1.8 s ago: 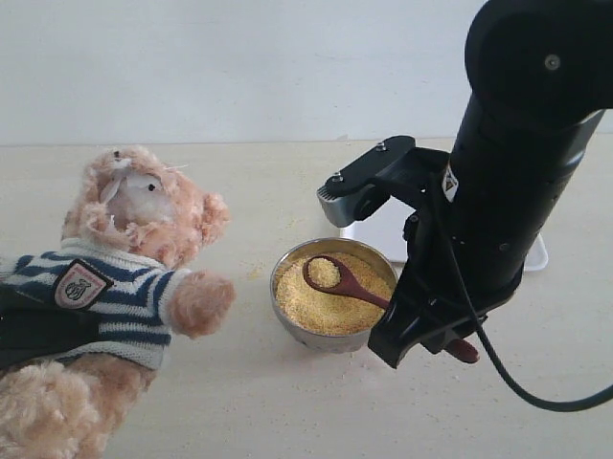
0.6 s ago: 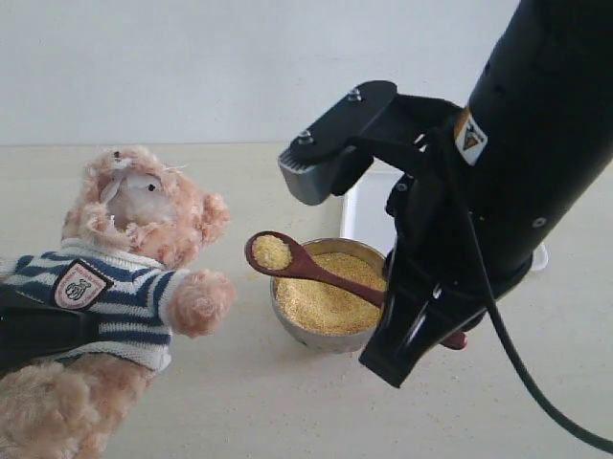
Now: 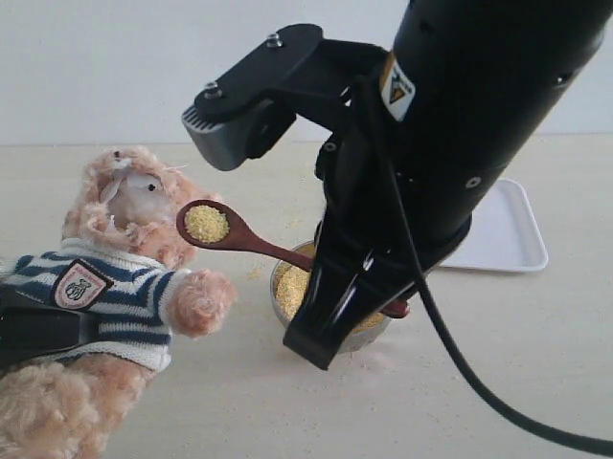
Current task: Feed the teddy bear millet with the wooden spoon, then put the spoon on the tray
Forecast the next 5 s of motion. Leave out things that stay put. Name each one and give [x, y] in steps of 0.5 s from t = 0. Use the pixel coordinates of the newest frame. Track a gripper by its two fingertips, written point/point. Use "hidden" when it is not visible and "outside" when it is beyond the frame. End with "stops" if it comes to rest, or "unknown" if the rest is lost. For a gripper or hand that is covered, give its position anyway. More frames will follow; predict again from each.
dark wooden spoon: [290, 258] [239, 232] [218, 220] [211, 216] hidden hidden [220, 204] [304, 194] [400, 229] [436, 263] hidden
robot's right gripper: [342, 305]/[355, 282] [288, 266]/[302, 245] [265, 259]/[276, 237] [254, 226]/[256, 203] [251, 209]/[251, 186] [260, 197]/[258, 175] [268, 202]/[273, 178] [330, 199]/[343, 177] [484, 293]/[493, 271] [492, 282]/[495, 260] [483, 269]/[481, 249]

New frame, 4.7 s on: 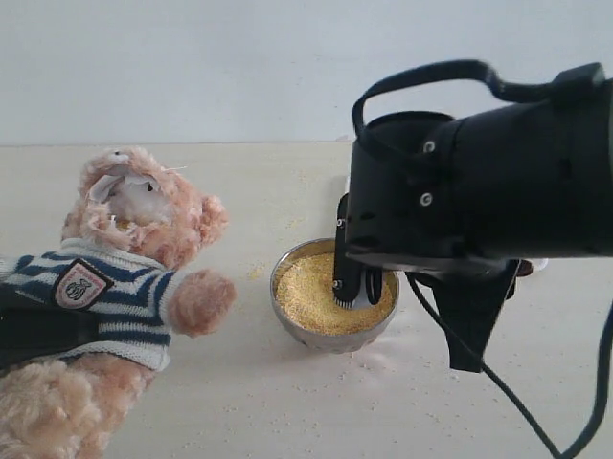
dark wooden spoon: [439, 268] hidden hidden hidden [406, 295] [405, 286] [404, 291] [394, 288] [346, 248] [255, 213] [221, 220]
robot's right gripper: [487, 280]/[488, 259] [481, 276]/[478, 256] [449, 286]/[445, 267] [430, 315]/[429, 295] [447, 314]/[451, 295] [447, 312]/[454, 295] [449, 330]/[459, 314] [436, 340]/[446, 324] [400, 293]/[409, 274] [309, 256]/[319, 235] [277, 258]/[286, 237]

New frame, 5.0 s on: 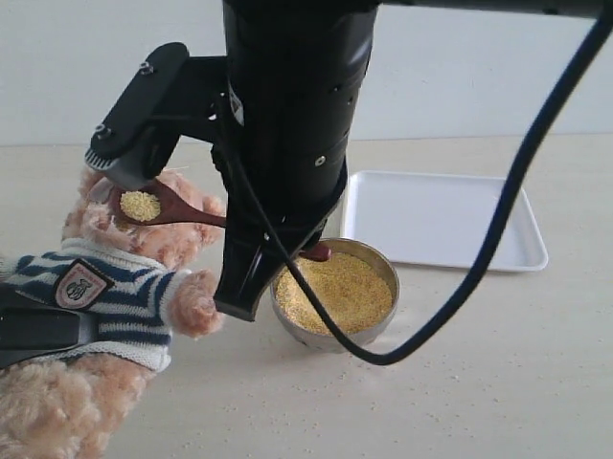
dark wooden spoon: [221, 220] [237, 197] hidden hidden hidden hidden hidden [390, 173] [495, 201] [529, 209] [469, 174]
robot's right gripper: [277, 258]/[286, 237] [294, 224]/[298, 202] [292, 201]/[294, 179] [270, 205]/[271, 183] [271, 212]/[270, 190] [259, 187]/[258, 165] [315, 188]/[324, 167] [438, 234]/[453, 216] [526, 270]/[547, 263] [537, 266]/[556, 263] [471, 216]/[487, 214]

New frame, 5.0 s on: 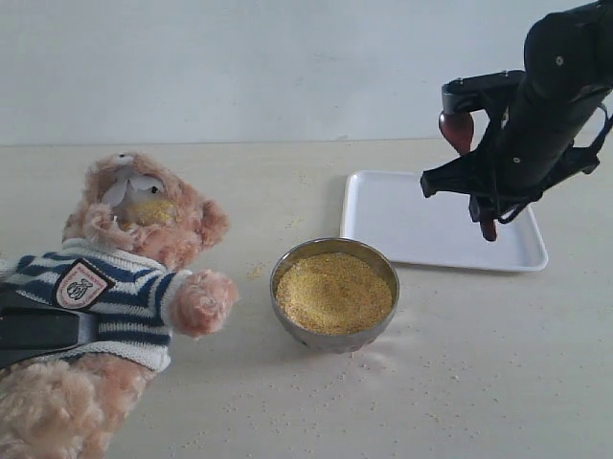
dark wooden spoon: [469, 174] [460, 206] [453, 209] [447, 212] stops
robot's right gripper: [471, 216]/[487, 214] [456, 242]/[471, 242] [444, 242]/[476, 242] [450, 225]/[484, 224] [497, 199]/[528, 201] outside outside outside outside outside outside

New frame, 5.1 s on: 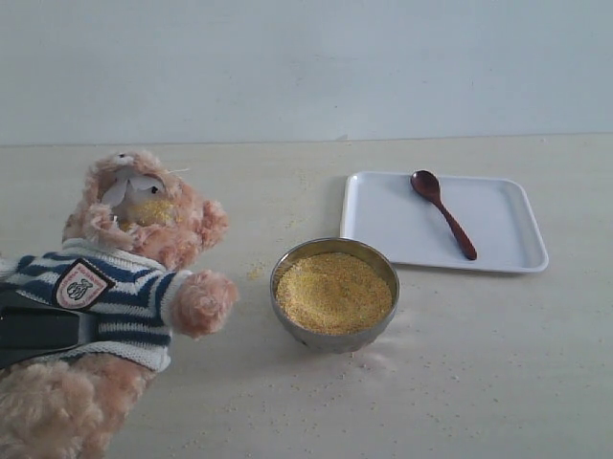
teddy bear in striped sweater: [103, 304] [103, 304] [103, 304] [103, 293] [94, 299] [97, 319] [100, 339] [100, 339] [101, 340] stops
robot's left gripper: [86, 335]/[107, 327] [86, 335]/[107, 327] [86, 335]/[107, 327] [90, 319]/[109, 308] [75, 321]/[98, 313] [86, 345]/[109, 334] [96, 361]/[119, 350] [92, 360]/[125, 341] [85, 365]/[132, 336] [87, 366]/[137, 331] [44, 340]/[99, 303]

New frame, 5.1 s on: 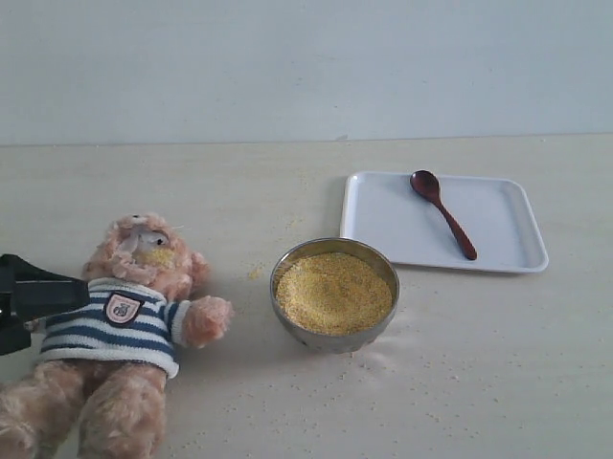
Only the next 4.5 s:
robot's left gripper: [38, 330]/[94, 293] outside/[14, 286] outside outside stops

